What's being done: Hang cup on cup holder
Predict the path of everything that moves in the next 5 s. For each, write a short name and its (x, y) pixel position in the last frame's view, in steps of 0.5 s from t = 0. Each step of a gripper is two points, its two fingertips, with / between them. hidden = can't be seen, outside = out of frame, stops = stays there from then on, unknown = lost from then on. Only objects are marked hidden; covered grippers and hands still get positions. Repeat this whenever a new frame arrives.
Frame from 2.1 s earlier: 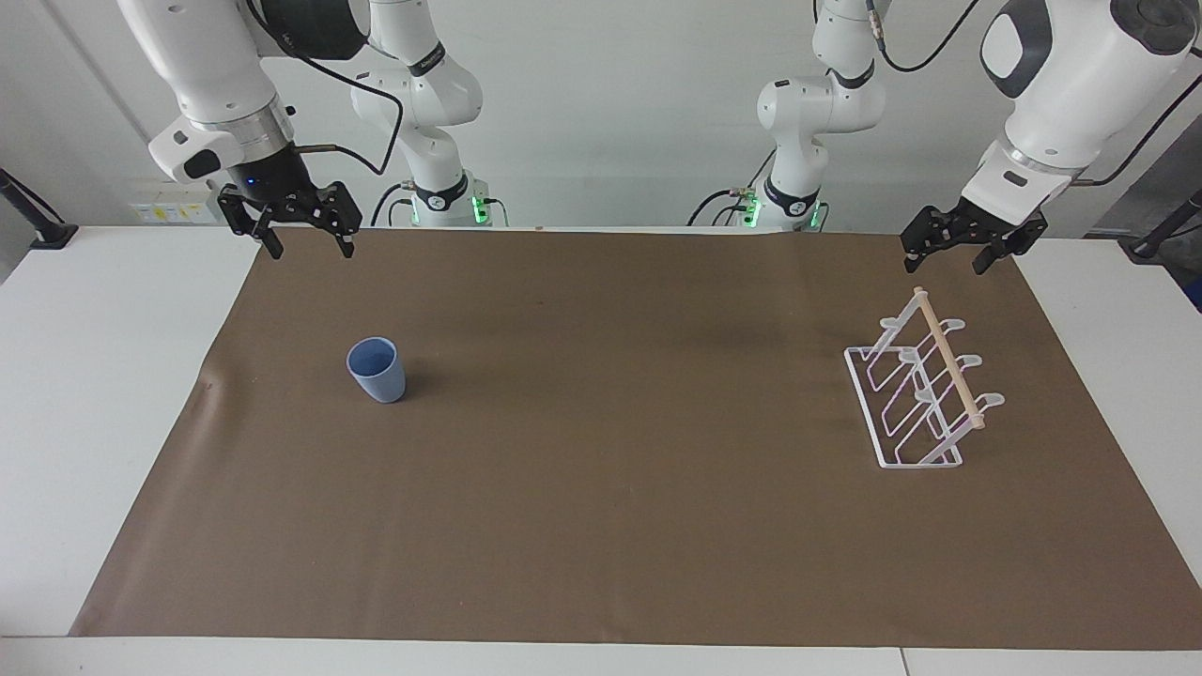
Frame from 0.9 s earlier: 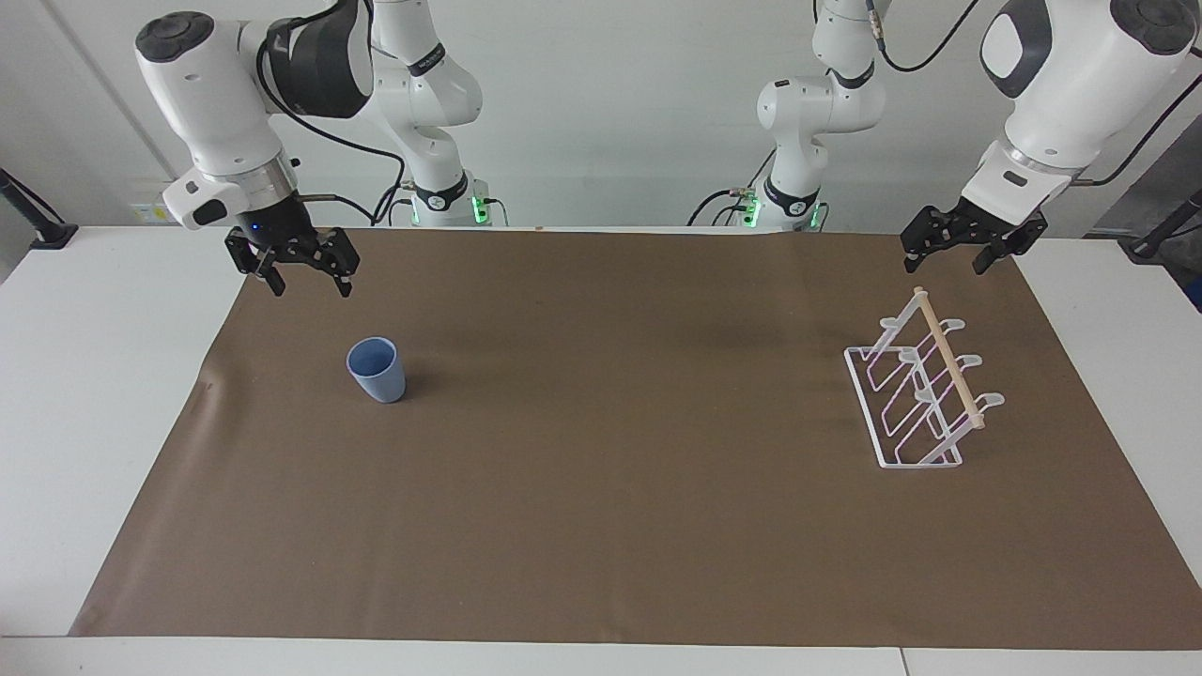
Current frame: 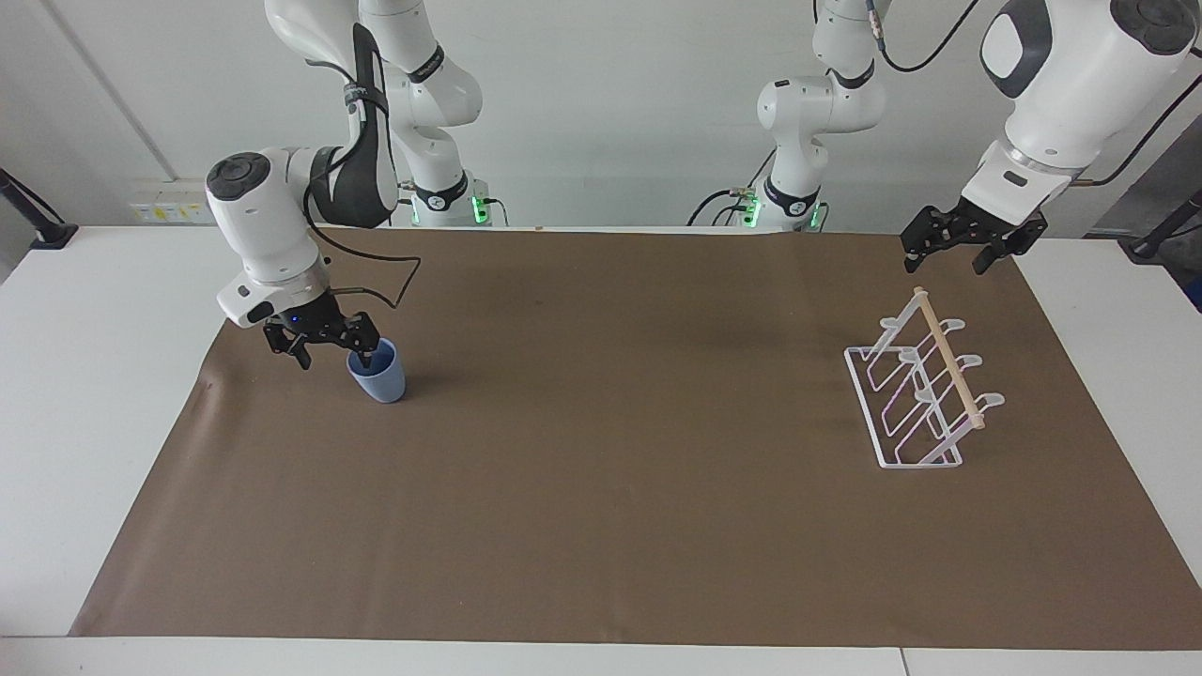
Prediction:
blue plastic cup: (376, 370) (376, 370) (376, 370) (376, 370) (372, 368) (372, 355) (399, 324) (462, 302) (599, 250) (711, 218) (748, 205)
robot's left gripper: (914, 267)/(978, 268) (914, 267)/(978, 268) (914, 267)/(978, 268) (914, 267)/(978, 268) (914, 267)/(978, 268) (914, 267)/(978, 268) (914, 267)/(978, 268) (914, 267)/(977, 268) (886, 265)/(947, 269) (864, 261)/(886, 250) (858, 257)/(847, 221)
robot's right gripper: (309, 364)/(365, 363) (319, 367)/(374, 365) (327, 369)/(380, 365) (342, 372)/(368, 370) (352, 373)/(355, 372) (339, 362)/(342, 362) (371, 323)/(374, 323) (479, 297)/(482, 296) (605, 255)/(608, 253) (691, 232)/(694, 230) (728, 216)/(730, 214)

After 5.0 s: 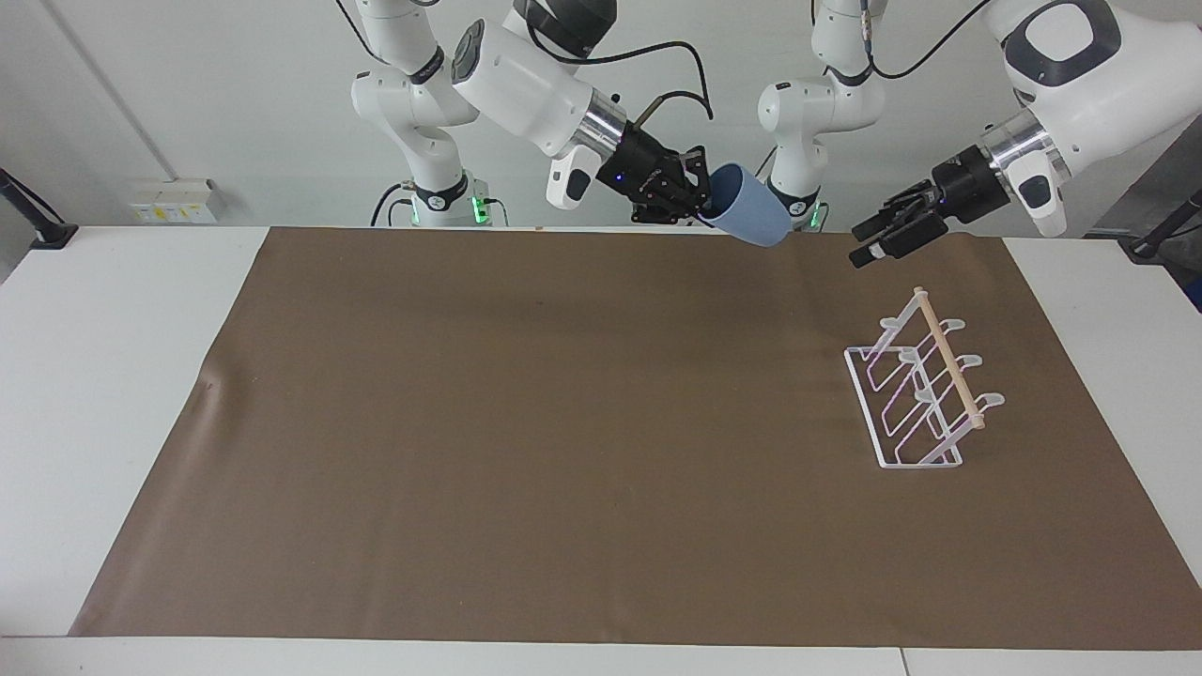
blue plastic cup: (748, 205) (771, 203) (772, 203) (772, 203) (772, 203) (772, 201) (773, 205) (804, 249) (862, 279) (925, 304) (971, 351)
robot's left gripper: (858, 257)/(847, 221) (848, 241)/(831, 196) (812, 238)/(800, 194) (784, 242)/(775, 199) (786, 240)/(777, 207) (786, 238)/(777, 206) (794, 243)/(784, 212) (825, 276)/(815, 250) (886, 302)/(883, 280) (940, 314)/(953, 289) (983, 364)/(1011, 338)
robot's right gripper: (727, 216)/(730, 214) (739, 216)/(741, 215) (738, 217)/(741, 215) (738, 217)/(741, 216) (739, 216)/(741, 215) (733, 220)/(746, 212) (709, 226)/(756, 196) (694, 242)/(745, 204) (647, 283)/(703, 241) (615, 289)/(673, 247) (560, 294)/(616, 250)

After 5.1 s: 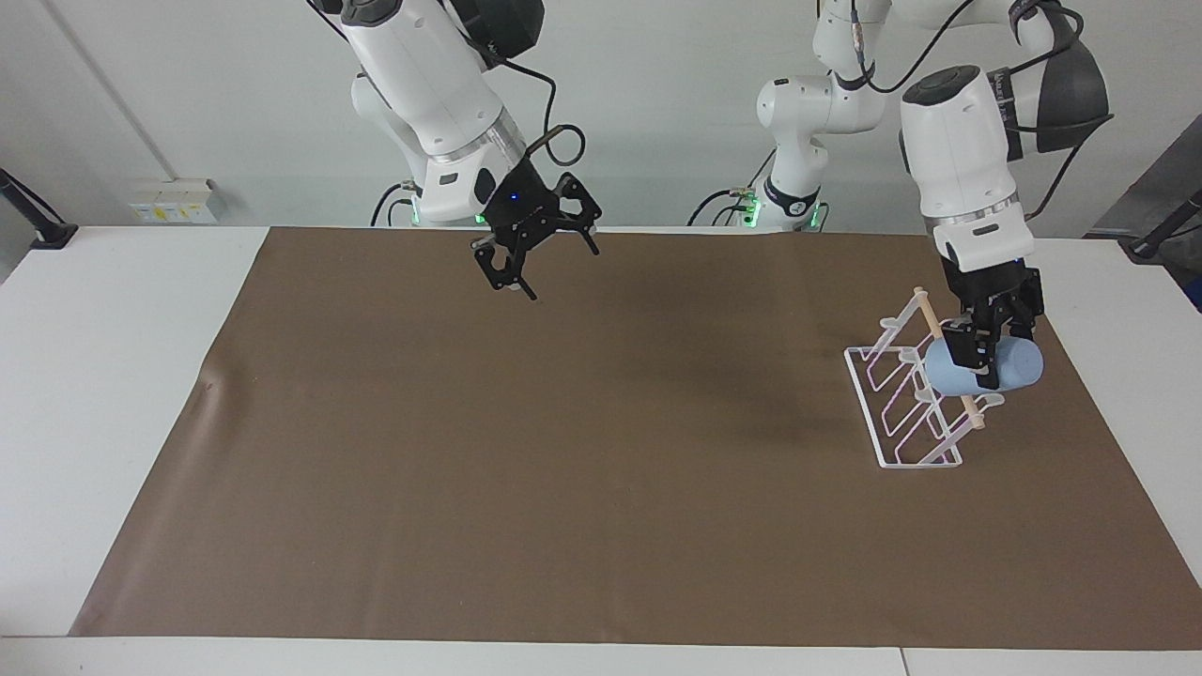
blue plastic cup: (982, 366) (971, 379) (956, 386) (942, 391) (941, 391) (929, 400) (904, 419) stops
robot's left gripper: (993, 380)/(1025, 352) (972, 403)/(1007, 375) (955, 409)/(989, 383) (948, 409)/(981, 384) (947, 410)/(980, 386) (938, 409)/(980, 377) (947, 405)/(987, 373) (952, 387)/(977, 356) (936, 333)/(975, 307) (909, 289)/(967, 278) (924, 247)/(990, 246)
robot's right gripper: (538, 295)/(594, 254) (451, 258)/(514, 227) (325, 268)/(396, 241) (264, 271)/(338, 253) (255, 278)/(328, 268) (267, 277)/(337, 268) (254, 279)/(325, 275) (254, 280)/(325, 277) (262, 276)/(329, 277) (272, 273)/(337, 274) (272, 273)/(337, 274)

